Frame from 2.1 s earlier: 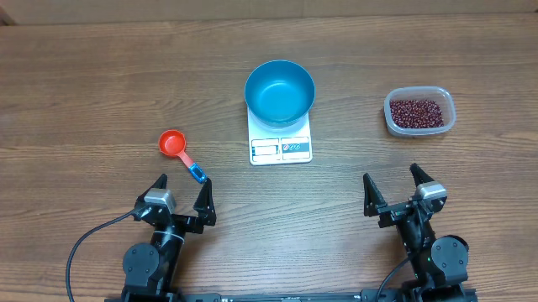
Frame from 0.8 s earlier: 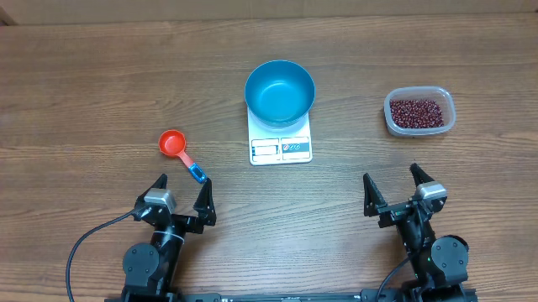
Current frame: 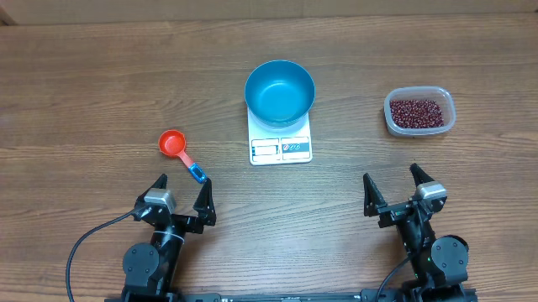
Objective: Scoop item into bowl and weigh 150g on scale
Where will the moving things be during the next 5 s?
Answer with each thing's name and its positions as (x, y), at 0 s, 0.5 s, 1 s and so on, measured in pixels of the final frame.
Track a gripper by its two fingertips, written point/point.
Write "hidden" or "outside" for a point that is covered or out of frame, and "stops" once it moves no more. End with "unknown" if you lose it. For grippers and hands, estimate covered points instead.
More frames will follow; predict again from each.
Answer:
robot's left gripper: (168, 176)/(208, 180) (166, 188)/(205, 187) (143, 181)/(187, 169) (172, 171)/(212, 161) (177, 183)/(209, 167) (177, 177)/(204, 158) (176, 171)/(197, 153) (178, 169)/(197, 154) (182, 165)/(192, 156) (184, 161)/(189, 156) (185, 158)/(188, 155)

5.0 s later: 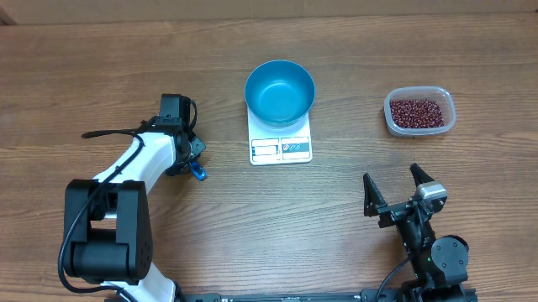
red scoop with blue handle: (181, 152) (192, 147) (220, 136) (251, 136) (265, 135) (259, 136) (276, 98) (284, 102) (288, 104) stops
robot's left gripper: (185, 158)/(188, 155) (193, 147)/(197, 144) (231, 139)/(234, 136) (262, 142)/(265, 139) (275, 142)/(278, 138) (268, 140)/(271, 136) (279, 105)/(283, 102) (291, 111)/(294, 107) (297, 115)/(299, 110) stops
robot's right gripper: (368, 175)/(410, 165) (368, 175)/(410, 165) (366, 176)/(407, 165) (364, 176)/(382, 174) (344, 196)/(359, 185) (341, 199)/(357, 186) (335, 189)/(355, 180) (314, 151)/(334, 136) (300, 134)/(316, 123) (299, 122)/(309, 116) (298, 119)/(302, 117)

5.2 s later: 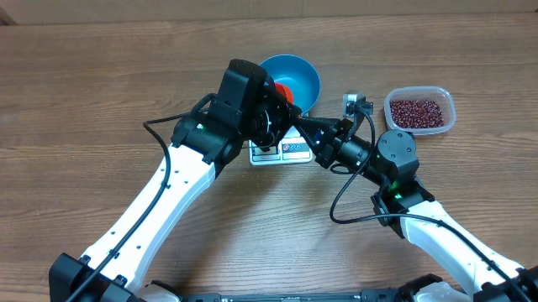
red scoop with blue handle: (290, 106) (297, 114) (327, 126) (350, 134) (353, 139) (353, 141) stops
blue bowl: (285, 87) (285, 87) (285, 87) (285, 87) (285, 87) (285, 87) (283, 90) (280, 93) stops
robot's left gripper: (295, 116)/(297, 111) (289, 122)/(310, 101) (271, 96)/(289, 94) (278, 97)/(278, 97) (278, 101)/(278, 101) (273, 104)/(273, 104) (265, 110)/(265, 110) (261, 111)/(261, 111) (260, 113)/(260, 113) (258, 113)/(258, 113) (268, 83)/(269, 83)
robot's right gripper: (298, 119)/(298, 119) (299, 124)/(299, 124) (337, 132)/(337, 132) (356, 142)/(356, 142) (357, 147)/(357, 147) stops

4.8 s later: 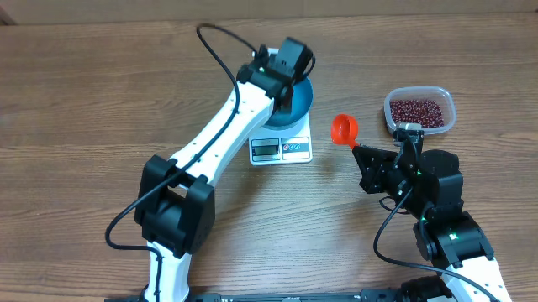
red scoop with blue handle: (353, 142) (354, 148) (361, 148) (374, 146) (384, 145) (389, 140) (392, 132) (395, 124) stops
robot's left gripper: (263, 96)/(263, 96) (264, 96)/(264, 96) (280, 137)/(280, 137) (275, 154)/(276, 154) (279, 154)/(280, 154) (280, 141)/(280, 141) (284, 143)/(284, 143) (286, 144)/(286, 144) (287, 143)/(288, 143) (287, 147)/(287, 147) (286, 148)/(286, 148)
robot's right gripper: (357, 149)/(357, 149) (356, 157)/(356, 157) (363, 154)/(363, 154) (389, 152)/(389, 152) (390, 152)/(390, 152) (391, 145)/(391, 145) (397, 133)/(397, 133) stops

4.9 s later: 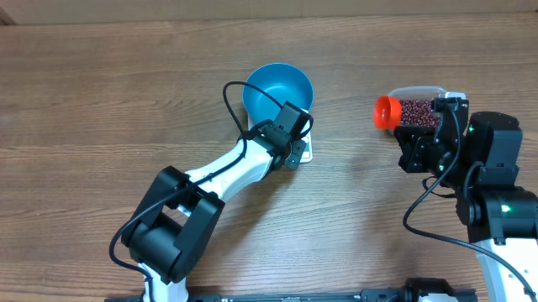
robot's left gripper: (287, 147)/(287, 147) (294, 136)/(294, 136) (269, 140)/(269, 140) (270, 142)/(270, 142) (285, 142)/(285, 142) (286, 148)/(286, 149) (290, 143)/(290, 143) (285, 142)/(285, 142) (286, 147)/(286, 147) stops

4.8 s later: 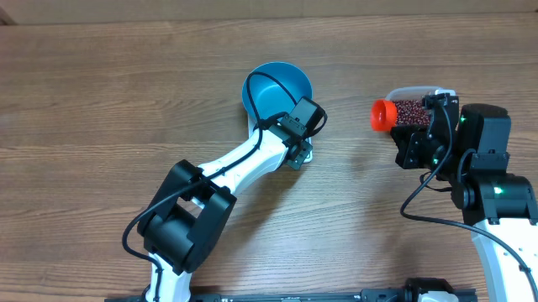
robot's left gripper: (287, 147)/(287, 147) (285, 146)/(285, 146) (285, 148)/(285, 148) (302, 133)/(302, 133) (284, 100)/(284, 100) (281, 110)/(281, 110) (280, 113)/(280, 114) (278, 118)/(278, 118) (283, 96)/(283, 96) (276, 109)/(276, 110) (256, 134)/(256, 134)

